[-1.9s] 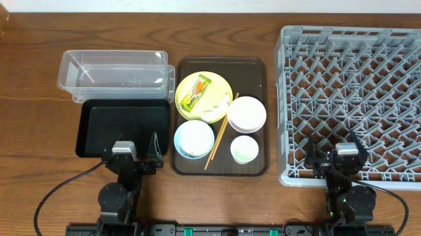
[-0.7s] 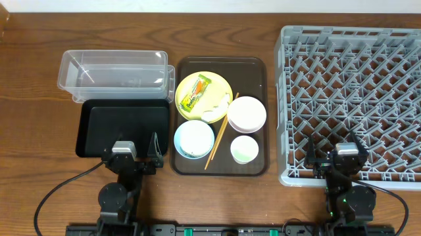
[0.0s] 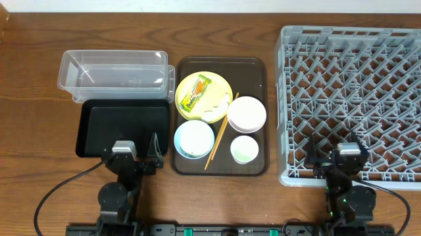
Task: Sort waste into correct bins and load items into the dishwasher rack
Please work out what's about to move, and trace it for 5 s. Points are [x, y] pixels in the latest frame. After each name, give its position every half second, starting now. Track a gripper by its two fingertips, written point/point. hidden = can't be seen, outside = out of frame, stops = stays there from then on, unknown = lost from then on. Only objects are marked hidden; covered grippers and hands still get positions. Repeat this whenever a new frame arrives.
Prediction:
crumpled white napkin: [217, 109] [217, 109] [217, 109] [217, 109] [217, 109] [217, 109] [217, 109] [217, 109] hidden [144, 60] [144, 74]
robot's left gripper: [122, 136]/[153, 135] [123, 133]/[154, 131] [124, 133]/[156, 130] [129, 113]/[160, 111] [168, 80]/[193, 87] [201, 92]/[220, 101] [207, 102]/[222, 109] [211, 108]/[217, 111] [208, 88]/[209, 88] [141, 66]/[145, 65] [150, 67]/[161, 66]
robot's right gripper: [312, 135]/[350, 134] [318, 128]/[356, 128] [314, 117]/[351, 116] stops

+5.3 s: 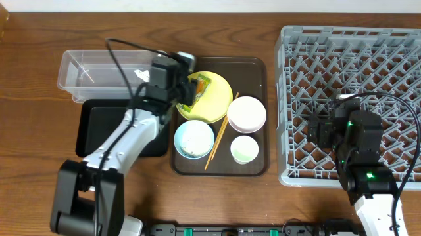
green and yellow snack wrapper: [195, 92] [195, 92] hidden hidden hidden hidden [133, 50] hidden [136, 81] hidden [143, 85]
robot's left gripper: [183, 79]/[197, 82] [187, 92]/[202, 97] [190, 99]/[193, 100] [191, 83]/[192, 83] [146, 62]/[147, 62] [130, 68]/[136, 62] [130, 63]/[140, 57] [130, 66]/[142, 58] [123, 55]/[135, 50] [145, 66]/[146, 66] [147, 58]/[147, 58]

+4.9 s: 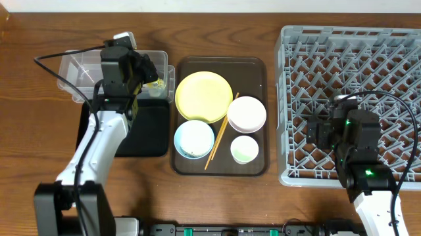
green and yellow snack wrapper: [143, 85] hidden hidden hidden [122, 90] stops
light blue bowl: [194, 139] [194, 139] [194, 139] [194, 139] [194, 139] [194, 139] [194, 139] [194, 134] [166, 127] [151, 123] [146, 118]
white rice: [196, 140] [196, 140] [196, 140] [196, 140] [196, 140] [196, 140] [196, 140] [196, 135] [166, 128] [144, 130] [140, 135]
robot's left gripper: [144, 56]/[145, 56] [172, 86]/[173, 86] [140, 72]/[141, 71] [173, 98]/[179, 98] [201, 124]/[220, 128] [209, 134]/[220, 137] [212, 139]/[219, 140] [214, 136]/[215, 136] [185, 120]/[185, 119] [158, 112]/[158, 112] [143, 104]/[143, 103]

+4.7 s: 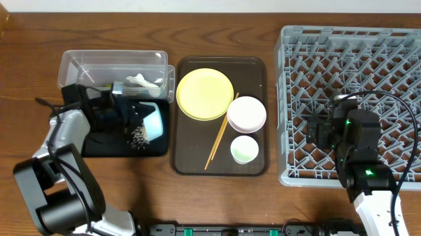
light blue bowl: [150, 121] [143, 116] [143, 114] [144, 112] [150, 109] [178, 124] [191, 132] stops
white cup: [244, 149] [244, 149] [244, 149] [244, 149] [244, 149] [244, 149] [244, 149] [244, 149] [240, 134] [232, 108] [225, 82]
robot's left gripper: [154, 109]/[154, 109] [139, 102]/[139, 102] [138, 101]/[138, 101] [136, 98]/[136, 97] [146, 96]/[146, 95] [206, 122]/[206, 122] [205, 133]/[206, 133] [203, 126]/[217, 131] [223, 128]/[238, 134] [234, 146]/[234, 146] [211, 90]/[212, 90]
robot's right gripper: [310, 118]/[346, 117] [310, 118]/[346, 117] [310, 118]/[346, 117] [310, 118]/[346, 117] [310, 118]/[346, 116] [310, 118]/[346, 117] [310, 118]/[346, 117] [310, 118]/[346, 116] [310, 118]/[346, 117] [310, 118]/[346, 116] [291, 105]/[324, 96]

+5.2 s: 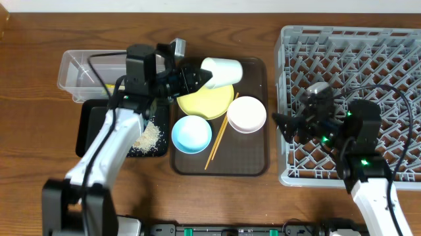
white cup: [222, 72] [252, 96] [257, 101] [261, 104] [260, 102] [258, 101] [258, 101] [275, 97] [320, 99] [346, 123] [350, 137]
robot's left gripper: [211, 75]/[212, 74] [242, 99]/[242, 99] [248, 105]/[248, 105] [251, 109]/[252, 108] [249, 106]/[250, 105] [249, 105]/[249, 105] [246, 106]/[250, 103] [208, 104]/[216, 102] [173, 100]/[184, 99] [170, 100]/[181, 99] [170, 100]/[181, 99]
robot's right gripper: [273, 114]/[298, 99] [256, 121]/[268, 97] [256, 113]/[267, 84] [252, 117]/[260, 90] [252, 116]/[259, 92] [254, 113]/[259, 95] [254, 113]/[259, 98] [270, 102]/[281, 96] [313, 101]/[332, 102] [344, 131]/[365, 138] [342, 137]/[363, 143]

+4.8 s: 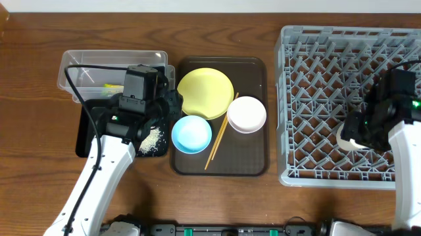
white cup: [353, 136] [346, 138] [340, 142] [337, 147] [337, 147] hidden [337, 147] stops
pale pink bowl: [247, 115] [247, 115] [247, 115] [247, 115] [247, 115] [247, 115] [248, 111] [287, 63] [320, 33] [323, 42] [315, 48]
robot's left gripper: [170, 100]/[181, 99] [170, 100]/[181, 99] [169, 100]/[182, 99] [167, 103]/[183, 101] [139, 126]/[158, 118] stops
robot's right gripper: [345, 134]/[366, 141] [339, 138]/[358, 144] [331, 131]/[354, 139] [324, 100]/[346, 104] [252, 90]/[268, 80] [248, 107]/[260, 99] [258, 105]/[258, 105] [306, 43]/[306, 43] [344, 25]/[344, 25] [338, 38]/[338, 38] [328, 42]/[328, 42]

